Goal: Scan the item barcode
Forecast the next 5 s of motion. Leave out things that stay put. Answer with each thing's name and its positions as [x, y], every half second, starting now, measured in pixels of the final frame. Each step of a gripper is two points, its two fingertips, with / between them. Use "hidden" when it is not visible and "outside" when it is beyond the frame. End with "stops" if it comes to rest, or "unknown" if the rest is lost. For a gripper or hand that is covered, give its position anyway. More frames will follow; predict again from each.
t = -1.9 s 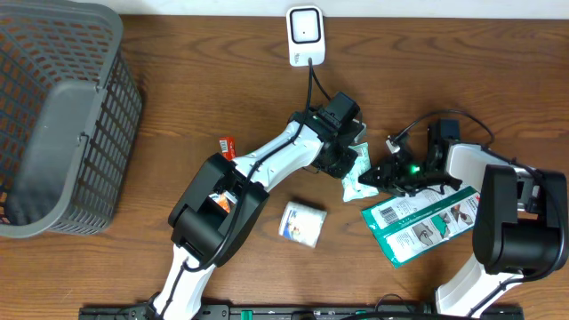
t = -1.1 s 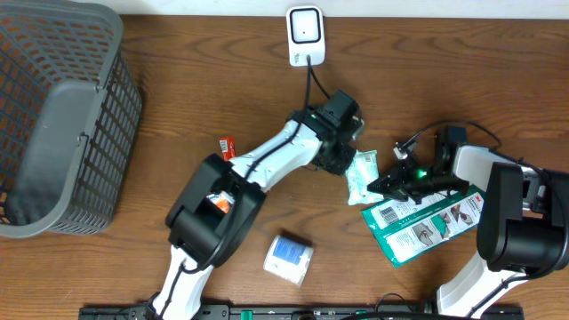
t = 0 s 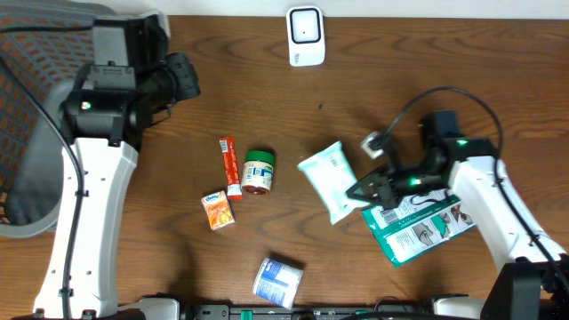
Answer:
pale mint wipes packet: [333, 181] [313, 191] [306, 149] [300, 107] [293, 91] [288, 91] [285, 89] [285, 74] [284, 51] [283, 28] hidden
robot's left gripper: [183, 70]/[186, 69] [171, 73]/[184, 69] [220, 99]/[242, 99] [272, 100]/[288, 111] [278, 93]/[295, 106] [278, 91]/[294, 103] [281, 92]/[289, 98] [282, 93]/[284, 94] [259, 83]/[262, 84] [263, 39]/[265, 41] [266, 50]/[268, 52]
robot's right gripper: [346, 195]/[346, 195] [330, 200]/[330, 200] [326, 138]/[326, 138] [316, 112]/[316, 112] [307, 103]/[307, 103] [295, 112]/[295, 112] [293, 109]/[293, 109] [298, 104]/[302, 97] [374, 97]/[378, 106] [395, 126]/[422, 138] [397, 131]/[434, 141]

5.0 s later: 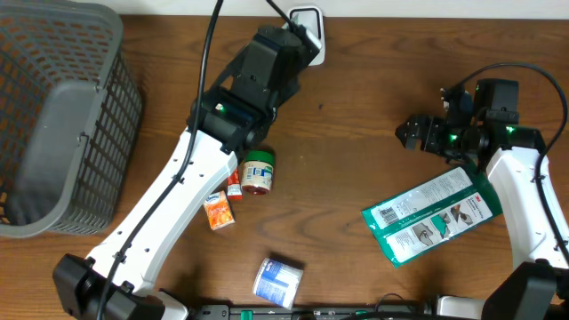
pale mint wipes packet: hidden [295, 20] [286, 29] [283, 34] [289, 31] [290, 26] [284, 19] [278, 12] [282, 22] [281, 27] hidden
robot's left gripper: [266, 50]/[268, 52] [274, 21]/[276, 23] [270, 14]/[271, 16] [277, 30]/[277, 32] [282, 25]/[282, 27] [285, 25]/[286, 27] [280, 23]/[280, 25] [277, 10]/[277, 12] [279, 16]/[280, 18] [276, 24]/[277, 26] outside

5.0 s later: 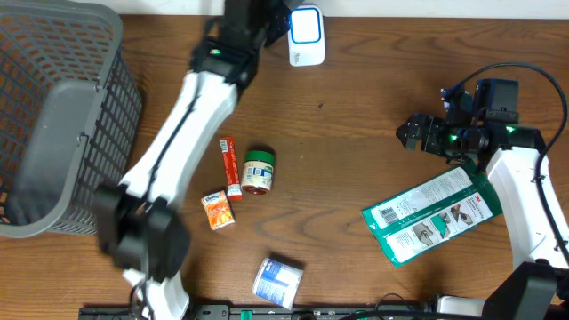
pale mint wipes packet: hidden [340, 68] [425, 142] [491, 190] [505, 194] [504, 193] [507, 190] [511, 187] [513, 185] stops
green 3M gloves package: [431, 214] [431, 214] [432, 214] [432, 214] [430, 213] [430, 213] [431, 213] [434, 213] [429, 210] [414, 203] [399, 196]
robot's left gripper: outside [338, 74]/[340, 75] [425, 119]/[428, 119] [465, 175]/[491, 187] [403, 126]/[434, 137] [298, 94]/[310, 97] [198, 89]/[222, 87] [181, 91]/[206, 87] [195, 84]/[209, 81] [255, 100]/[258, 100] [291, 127]/[294, 128]
robot's right gripper: [398, 131]/[435, 142] [399, 117]/[436, 126] [484, 121]/[520, 146] [497, 146]/[528, 181] [485, 164]/[513, 192] [485, 199]/[485, 199] [499, 210]/[499, 210] [502, 193]/[506, 200] [481, 187]/[505, 222] [451, 199]/[466, 223] [397, 191]/[415, 212]

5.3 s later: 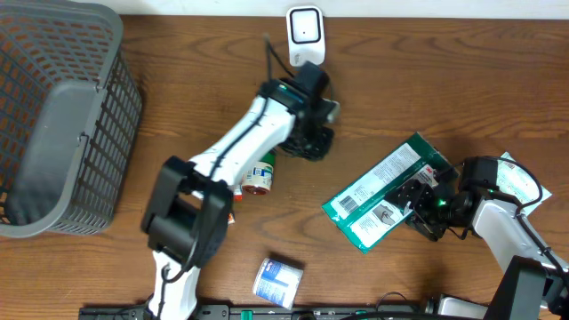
green 3M gloves package: [390, 192] [386, 189] [380, 184] [379, 183] [380, 184] [381, 184] [381, 181] [381, 175] [382, 174] [378, 171] [369, 165]
robot's left gripper: [320, 155]/[322, 156] [358, 176]/[360, 177] [359, 177]/[360, 178] [365, 152]/[366, 153] [357, 156]/[358, 157] [358, 163]/[360, 164] [361, 166]/[363, 167] [362, 166]/[363, 167] [361, 166]/[362, 167] [345, 137]/[352, 140] [221, 44]/[249, 46]
robot's right gripper: [386, 199]/[406, 222] [382, 202]/[401, 222] [372, 201]/[384, 217] [372, 205]/[381, 221] [372, 204]/[381, 221] [375, 201]/[382, 215] [377, 189]/[387, 202] [382, 190]/[385, 193] [382, 186]/[388, 189] [384, 201]/[384, 201] [381, 182]/[381, 182]

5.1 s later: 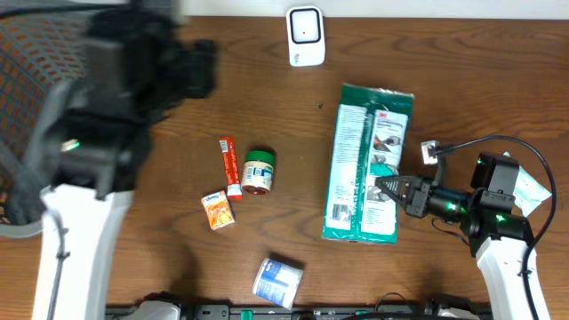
green 3M gloves package: [367, 164] [361, 164] [369, 160] [377, 150] [369, 145] [386, 98] [396, 54] [316, 31] [286, 12] [254, 15] [257, 24]
robot's left gripper: [167, 47]/[200, 44] [89, 71]/[128, 54] stops
robot's right gripper: [375, 180]/[375, 180] [372, 182]/[372, 182] [379, 181]/[379, 181] [382, 168]/[382, 168] [380, 169]/[380, 169] [416, 136]/[416, 136] [385, 58]/[385, 58] [312, 21]/[312, 21] [277, 6]/[277, 6] [267, 30]/[267, 30] [269, 33]/[269, 33]

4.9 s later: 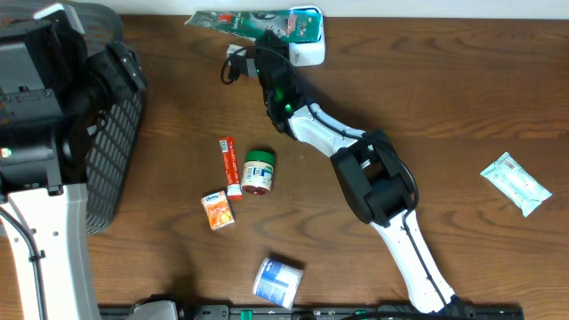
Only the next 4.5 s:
green 3M gloves package: [256, 24] [258, 24] [259, 26] [302, 51] [374, 92] [445, 133] [456, 147] [467, 160] [476, 171] [476, 171]
robot's right gripper: [269, 33]/[269, 33] [268, 34]/[268, 34] [268, 36]/[268, 36] [280, 12]/[280, 12] [412, 97]/[412, 97] [452, 147]/[452, 147] [472, 169]/[472, 169] [468, 172]/[516, 170] [435, 149]/[477, 151] [368, 157]/[384, 161]

